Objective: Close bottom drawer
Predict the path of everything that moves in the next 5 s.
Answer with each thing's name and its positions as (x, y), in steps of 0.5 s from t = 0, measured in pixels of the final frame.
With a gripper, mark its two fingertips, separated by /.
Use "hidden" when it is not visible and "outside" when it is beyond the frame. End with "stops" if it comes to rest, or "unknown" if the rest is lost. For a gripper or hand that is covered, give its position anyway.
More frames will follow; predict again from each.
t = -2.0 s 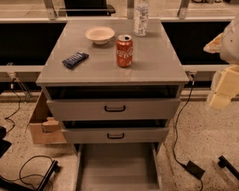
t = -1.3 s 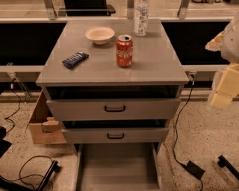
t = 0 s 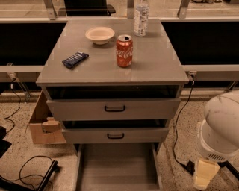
robot gripper with yellow fingers: (201, 127)/(200, 187) (194, 132)/(195, 188) (179, 149)/(181, 190) outside outside outside outside outside outside outside outside

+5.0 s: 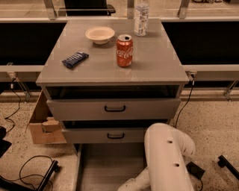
grey drawer with black handle: (118, 174) (118, 174) (117, 172) (117, 169) (117, 166) (117, 161) (117, 159) (116, 155) (116, 153) stops
robot gripper with yellow fingers: outside outside outside outside outside (135, 178)/(133, 190) (137, 175)/(135, 185) (139, 168)/(138, 178) (142, 164)/(140, 173) stops

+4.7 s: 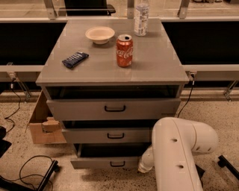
robot gripper with yellow fingers: (142, 163)/(141, 172) (142, 163)/(141, 172) (143, 161)/(139, 176) (143, 158)/(137, 182) (143, 159)/(138, 179) (144, 158)/(142, 170) (148, 154)/(147, 162) (150, 153)/(149, 159) (150, 153)/(149, 159) (150, 153)/(149, 159) (151, 151)/(147, 163)

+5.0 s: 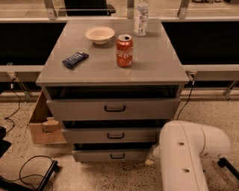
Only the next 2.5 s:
robot gripper with yellow fingers: (151, 151)/(147, 163) (153, 149)/(146, 169) (153, 150)/(147, 167) (156, 153)/(153, 168) (157, 158)/(154, 172) (156, 164)/(153, 178)

